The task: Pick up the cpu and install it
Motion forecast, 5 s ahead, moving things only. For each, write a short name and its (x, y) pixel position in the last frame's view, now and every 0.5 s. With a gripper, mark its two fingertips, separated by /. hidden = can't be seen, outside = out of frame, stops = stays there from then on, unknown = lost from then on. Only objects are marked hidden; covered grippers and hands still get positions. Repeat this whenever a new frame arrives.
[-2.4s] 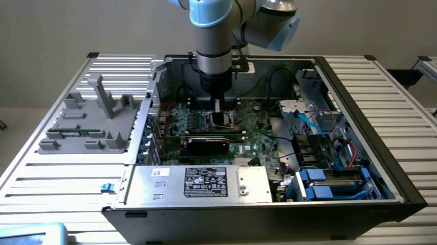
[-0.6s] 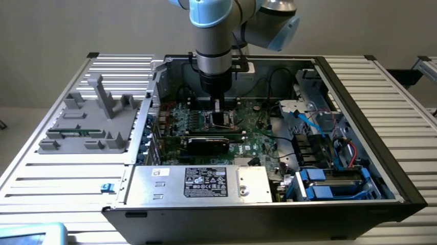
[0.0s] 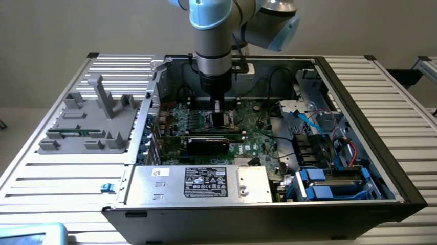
gripper: (219, 128)/(219, 115) (219, 128)/(218, 114) (219, 128)/(218, 114) (219, 126)/(219, 112) (219, 123)/(219, 109) (219, 119)/(219, 105) (220, 116)/(219, 102) (220, 113)/(219, 99) (220, 111)/(220, 96) stops

